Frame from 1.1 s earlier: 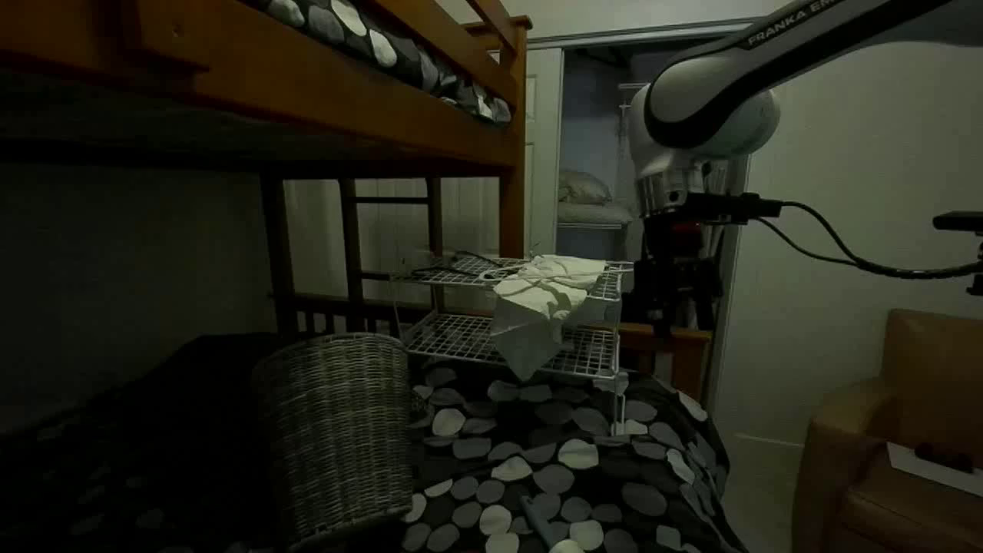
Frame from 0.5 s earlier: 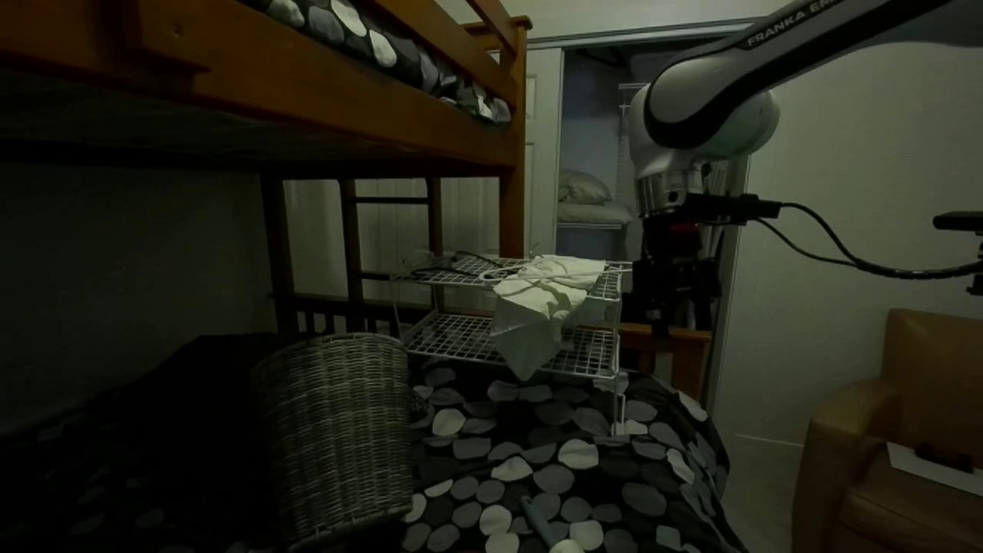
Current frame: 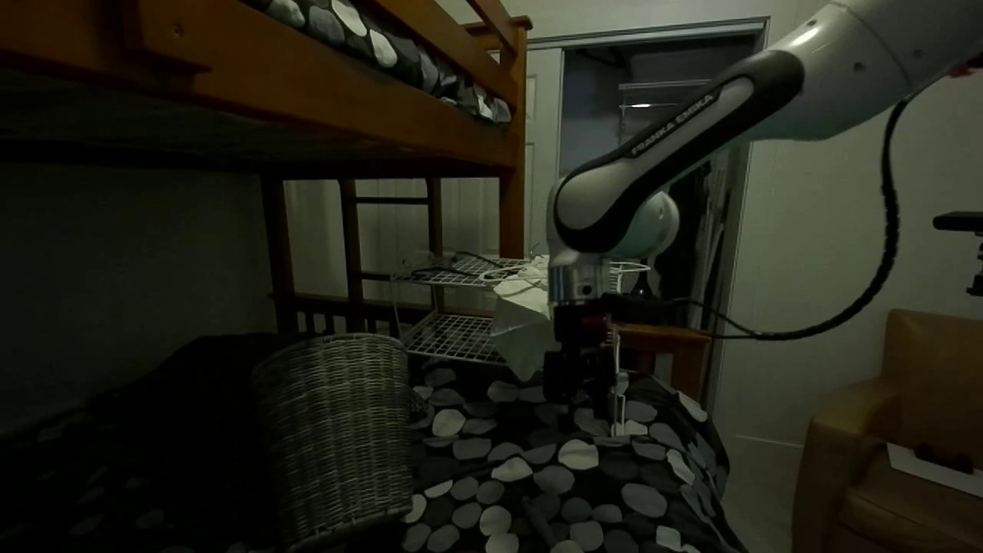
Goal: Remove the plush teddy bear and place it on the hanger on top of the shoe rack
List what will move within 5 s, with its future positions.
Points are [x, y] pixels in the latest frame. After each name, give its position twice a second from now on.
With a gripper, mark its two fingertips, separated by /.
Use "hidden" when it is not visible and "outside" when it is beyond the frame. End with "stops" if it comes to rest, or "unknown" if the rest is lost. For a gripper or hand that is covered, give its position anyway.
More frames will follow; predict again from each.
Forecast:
cream plush teddy bear: hidden hidden hidden hidden hidden hidden hidden hidden hidden [433, 493] [488, 387]
gripper: [602, 417]/[571, 430] [562, 442]/[533, 460] [529, 456]/[500, 478] outside outside outside outside outside [364, 542]/[360, 545] [457, 523]/[454, 525] [505, 384]/[503, 384]

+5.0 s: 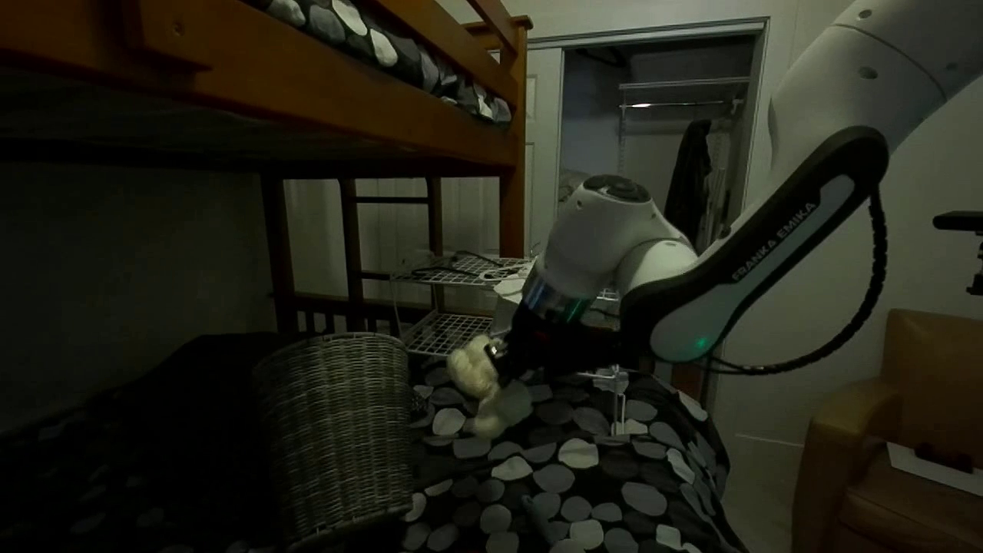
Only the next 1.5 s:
cream plush teddy bear: [488, 387] [545, 289] [568, 252] [587, 221]
gripper: [505, 384]/[503, 384] [561, 282]/[559, 282] [570, 247]/[568, 246] [598, 223]/[595, 222]

